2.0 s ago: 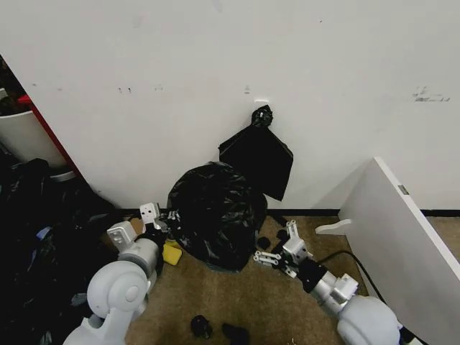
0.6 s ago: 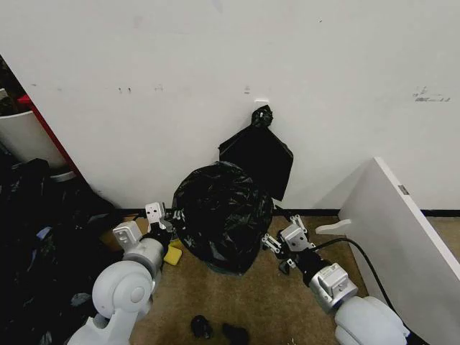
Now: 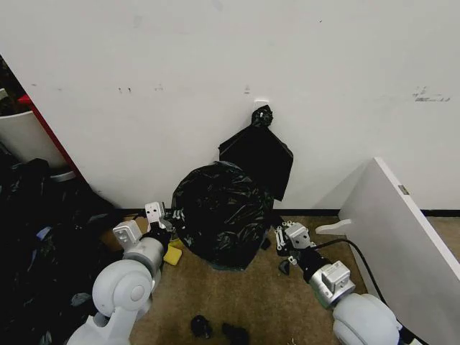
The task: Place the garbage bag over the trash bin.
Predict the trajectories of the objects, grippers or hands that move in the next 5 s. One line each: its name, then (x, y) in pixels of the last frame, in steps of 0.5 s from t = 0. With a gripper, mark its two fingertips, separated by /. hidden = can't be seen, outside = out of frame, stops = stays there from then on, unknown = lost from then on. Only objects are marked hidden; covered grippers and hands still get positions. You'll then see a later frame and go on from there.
black garbage bag: (224, 214) (226, 211) (221, 209) (222, 209) (236, 217) (255, 229) (261, 234) (267, 229) (270, 230) (268, 233) (260, 231)
white trash bin: (224, 217) (224, 214) (222, 212) (223, 213) (236, 219) (254, 228) (260, 231) (265, 228) (268, 228) (267, 230) (259, 228)
robot's left gripper: (183, 205)/(183, 205) (183, 206)/(184, 206) (179, 196)/(180, 196) (182, 199)/(183, 199) (180, 199)/(181, 199) (218, 211)/(219, 211) (226, 214)/(227, 214) (233, 209)/(233, 209) (231, 208)/(232, 209) (235, 212)/(235, 212) (226, 208)/(226, 208)
robot's right gripper: (269, 213)/(269, 213) (282, 200)/(282, 200) (277, 219)/(277, 219) (324, 216)/(313, 216) (276, 218)/(253, 219) (260, 223)/(254, 224) (264, 216)/(264, 216) (280, 210)/(280, 210) (280, 205)/(280, 205) (277, 205)/(277, 205) (267, 208)/(267, 208)

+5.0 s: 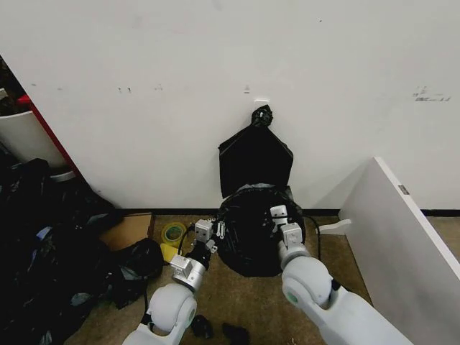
black garbage bag: (260, 231) (264, 229) (259, 227) (248, 220) (237, 213) (226, 206) (235, 228) (242, 237) (243, 233) (229, 213) (214, 211)
white trash bin: (259, 228) (262, 225) (256, 221) (246, 217) (237, 212) (227, 208) (236, 223) (243, 230) (243, 228) (230, 213) (219, 217)
robot's left gripper: (226, 208)/(226, 208) (229, 206)/(229, 206) (222, 203)/(222, 203) (227, 206)/(227, 206) (211, 197)/(211, 197) (191, 192)/(191, 192) (203, 205)/(203, 205) (203, 205)/(204, 205) (207, 206)/(207, 206) (188, 197)/(188, 197) (184, 219)/(184, 218)
robot's right gripper: (267, 208)/(267, 208) (256, 236)/(256, 236) (258, 220)/(258, 220) (260, 206)/(260, 206) (252, 206)/(252, 206) (263, 181)/(253, 182) (279, 169)/(256, 182) (283, 176)/(263, 196) (295, 168)/(277, 180) (298, 166)/(276, 184) (300, 203)/(270, 204)

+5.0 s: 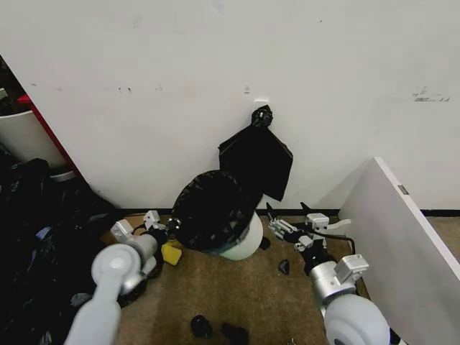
black garbage bag: (214, 211) (208, 208) (211, 207) (209, 205) (210, 202) (211, 200) (211, 219) (217, 249) (221, 266) stops
white trash bin: (219, 217) (218, 214) (219, 213) (218, 210) (219, 206) (219, 203) (215, 221) (218, 252) (221, 268) stops
robot's left gripper: (184, 219)/(184, 218) (181, 221)/(181, 220) (182, 219)/(182, 219) (180, 217)/(180, 217) (183, 215)/(183, 215) (183, 214)/(183, 213) (181, 211)/(181, 211) (179, 232)/(179, 232) (185, 260)/(194, 256) (160, 252)/(185, 244) (148, 225)/(178, 220)
robot's right gripper: (300, 203)/(270, 204) (269, 223)/(241, 229) (266, 224)/(238, 232) (266, 222)/(241, 225) (258, 224)/(232, 231) (260, 225)/(235, 231) (263, 230)/(236, 240) (284, 205)/(258, 221) (287, 205)/(258, 219) (289, 204)/(260, 217) (300, 204)/(270, 211)

